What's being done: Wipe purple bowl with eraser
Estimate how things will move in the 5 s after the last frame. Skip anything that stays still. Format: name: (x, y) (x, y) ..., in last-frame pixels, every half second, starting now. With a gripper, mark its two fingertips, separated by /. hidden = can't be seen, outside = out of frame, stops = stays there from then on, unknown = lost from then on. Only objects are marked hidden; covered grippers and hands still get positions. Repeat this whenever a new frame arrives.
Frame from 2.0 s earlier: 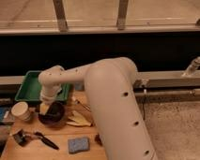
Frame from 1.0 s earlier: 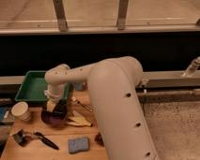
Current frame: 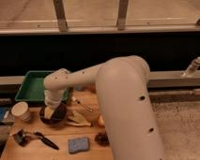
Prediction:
black eraser: (54, 116) (55, 113) (55, 115) (57, 116) (58, 115) (56, 115) (57, 116) (57, 116) (57, 118) (51, 114) (48, 112)
robot's right gripper: (49, 114)/(49, 113) (53, 110)/(53, 109) (49, 112)/(49, 111) (53, 114)/(53, 113) (52, 109)/(52, 108) (50, 110)/(50, 109) (53, 111)/(53, 110) (53, 112)/(53, 111) (54, 115)/(54, 114) (49, 112)/(49, 111) (43, 109)/(44, 108)

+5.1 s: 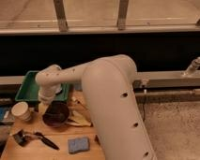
black eraser: (48, 112) (55, 116) (56, 109) (53, 114) (48, 118) (52, 115) (56, 112) (51, 115) (55, 116) (57, 113) (53, 113)
robot's right gripper: (44, 110)/(44, 108) (51, 113)/(52, 112) (50, 107)/(51, 106) (49, 109)/(49, 108) (43, 119)/(43, 118) (50, 115)/(50, 114) (53, 109)/(53, 108) (44, 113)/(45, 112) (52, 117)/(53, 115) (53, 110)/(54, 109) (48, 111)/(49, 110)

